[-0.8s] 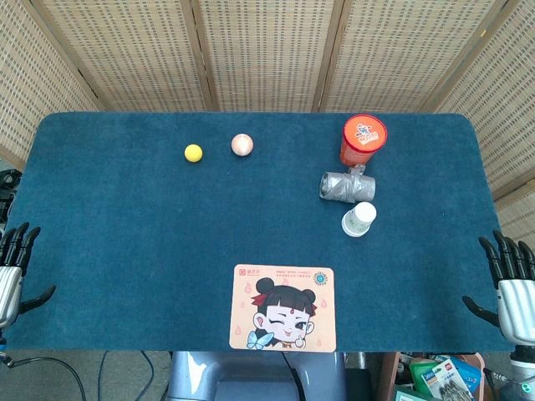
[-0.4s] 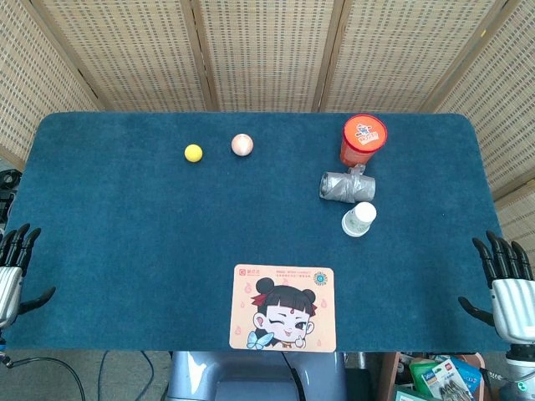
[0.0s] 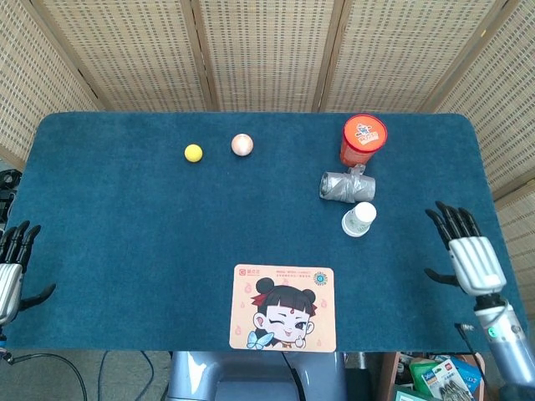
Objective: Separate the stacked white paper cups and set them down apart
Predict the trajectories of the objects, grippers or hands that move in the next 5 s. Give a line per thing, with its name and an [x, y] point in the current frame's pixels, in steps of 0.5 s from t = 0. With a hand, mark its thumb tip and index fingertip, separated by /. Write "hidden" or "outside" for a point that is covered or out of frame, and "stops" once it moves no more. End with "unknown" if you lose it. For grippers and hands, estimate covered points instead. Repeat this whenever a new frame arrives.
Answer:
white paper cup stack: [359, 220] [359, 220] [359, 220] [358, 220] [352, 221] [292, 235] [249, 235] [231, 232] [236, 228] [242, 227] [247, 225]
single white paper cup: [358, 221] [358, 221] [358, 221] [357, 221] [350, 221] [289, 236] [246, 236] [228, 234] [233, 229] [239, 228] [244, 227]
left robot hand: [55, 285]/[40, 226] [57, 282]/[44, 224] [58, 279]/[45, 222] [57, 278]/[44, 221] [59, 277]/[45, 221] [64, 270]/[52, 212] [98, 252]/[95, 196] [148, 239]/[154, 196] [192, 238]/[201, 209] [217, 233]/[222, 212] [223, 231]/[228, 213]
right robot hand: [425, 270]/[426, 211] [397, 243]/[392, 193] [377, 232]/[370, 189] [364, 229]/[361, 198] [354, 228]/[354, 203] [298, 243]/[297, 214] [257, 239]/[261, 213] [239, 234]/[249, 211] [245, 228]/[255, 206] [252, 227]/[262, 206] [257, 226]/[267, 204]

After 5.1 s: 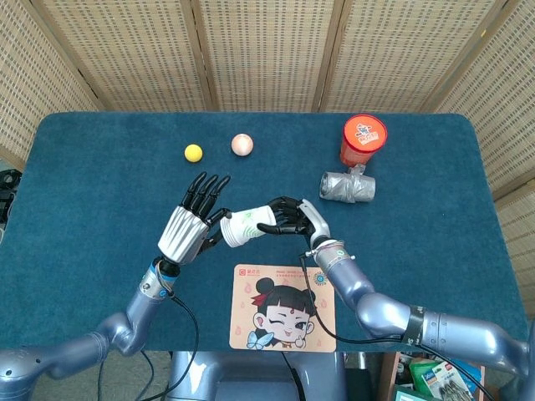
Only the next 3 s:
white paper cup stack: [248, 225] [251, 224] [254, 221] [258, 220] [285, 210] [320, 206] [354, 217]
single white paper cup: [245, 226] [247, 225] [251, 222] [254, 221] [222, 232] [169, 226] [145, 236]
left robot hand: [224, 231]/[230, 213] [227, 228]/[232, 214] [230, 226]/[236, 213] [232, 226]/[238, 211] [213, 221]/[220, 211] [170, 214]/[175, 206] [150, 221]/[155, 212]
right robot hand: [257, 226]/[267, 204] [261, 225]/[271, 203] [266, 224]/[274, 202] [271, 221]/[280, 200] [292, 212]/[301, 192] [325, 211]/[333, 189] [356, 226]/[358, 201]

